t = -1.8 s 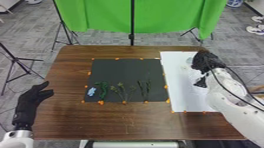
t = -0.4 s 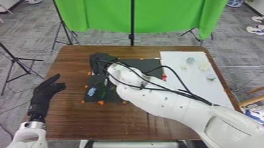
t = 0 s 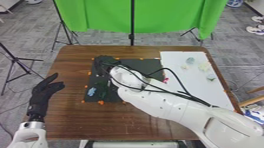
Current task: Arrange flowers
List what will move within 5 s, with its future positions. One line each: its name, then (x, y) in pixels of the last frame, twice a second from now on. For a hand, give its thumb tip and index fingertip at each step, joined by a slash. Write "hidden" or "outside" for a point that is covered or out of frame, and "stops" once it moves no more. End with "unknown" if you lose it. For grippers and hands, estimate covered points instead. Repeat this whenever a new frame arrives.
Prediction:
pale blue flower: (211, 77) (211, 77) (211, 77) (211, 77) (211, 77) hidden (211, 77) (211, 77) hidden (165, 43) (152, 53)
left hand: (64, 86)/(57, 74) (65, 86)/(59, 75) (66, 86)/(61, 76) (64, 87)/(59, 76) (63, 87)/(58, 76) (58, 90)/(53, 79) (57, 90)/(52, 80) (58, 91)/(53, 80) stops
right hand: (101, 75)/(97, 73) (102, 77)/(99, 75) (103, 78)/(99, 76) (103, 73)/(98, 71) (103, 67)/(96, 65) (185, 38)/(166, 32) (228, 65)/(212, 60) (218, 79)/(209, 76) (215, 76)/(210, 73) (178, 52)/(173, 49) (154, 55)/(149, 53)

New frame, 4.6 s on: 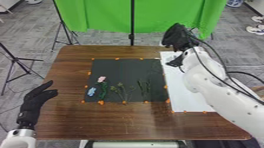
pale blue flower: (165, 43) (148, 56) (131, 69) (114, 81) (115, 86) (117, 97) stops
left hand: (57, 92)/(52, 81) (59, 92)/(54, 81) (61, 92)/(56, 81) (62, 92)/(58, 81) stops
right hand: (168, 46)/(163, 43) (151, 58)/(145, 55) (133, 70)/(127, 68) (115, 81)/(110, 80) (116, 85)/(110, 83) (118, 84)/(110, 82) (124, 83)/(115, 81) (123, 92)/(114, 89) (122, 97)/(114, 94) (120, 99)/(113, 95) (119, 97)/(111, 94)

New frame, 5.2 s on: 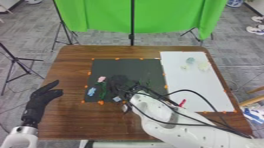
pale blue flower: (117, 97) (116, 97) (116, 97) (115, 93) (115, 88) (113, 79) (115, 84) stops
right hand: (119, 96)/(111, 94) (119, 98)/(112, 95) (119, 100)/(114, 97) (118, 95)/(113, 93) (118, 88)/(113, 87) (115, 79)/(110, 77) (117, 84)/(111, 83) (119, 84)/(112, 83) (123, 73)/(115, 72) (168, 52)/(153, 49) (187, 62)/(177, 60)

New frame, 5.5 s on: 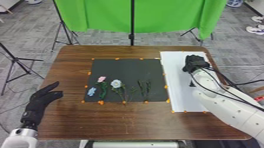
small cream daisy: (184, 67) hidden hidden (130, 73) (129, 81) (128, 87) stops
large white flower: hidden hidden hidden (204, 66) (204, 66) (204, 66) (204, 66) hidden hidden hidden (191, 59)
right hand: (188, 71)/(184, 69) (186, 67)/(181, 65) (162, 71)/(158, 69) (139, 75)/(135, 72) (133, 81)/(128, 79) (134, 83)/(127, 80) (153, 75)/(142, 72) (190, 62)/(173, 59) (194, 63)/(181, 61) (198, 65)/(190, 62) (197, 64)/(193, 61)

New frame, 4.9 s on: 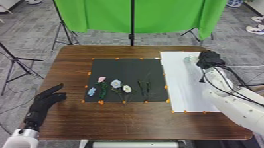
large white flower: (195, 61) (174, 50) (150, 65) (142, 71) (143, 76) (144, 79) stops
round teal flower: (188, 60) (188, 60) (188, 60) (188, 60) (188, 60) (188, 60) (188, 60) (188, 60) hidden (182, 48) (171, 62)
right hand: (200, 66)/(197, 64) (181, 55)/(178, 52) (158, 69)/(154, 64) (149, 75)/(146, 69) (150, 76)/(145, 70) (162, 66)/(155, 62) (183, 49)/(170, 50) (191, 58)/(181, 59) (189, 64)/(183, 63) (186, 56)/(182, 55) (174, 65)/(170, 62)

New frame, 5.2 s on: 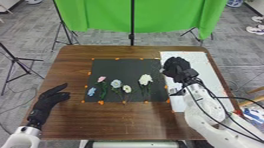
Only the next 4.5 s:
round teal flower: (164, 71) (160, 83) (154, 88) stops
left hand: (69, 95)/(67, 84) (59, 90)/(59, 80) (62, 88)/(60, 80) (64, 88)/(61, 79) (67, 87)/(65, 78) (71, 86)/(70, 77) (74, 85)/(72, 76) stops
right hand: (166, 75)/(163, 71) (162, 86)/(158, 83) (158, 90)/(154, 88) (178, 79)/(167, 69) (213, 61)/(196, 44) (228, 66)/(208, 47) (224, 74)/(203, 59) (221, 69)/(201, 61) (243, 77)/(201, 63) (250, 77)/(199, 74)

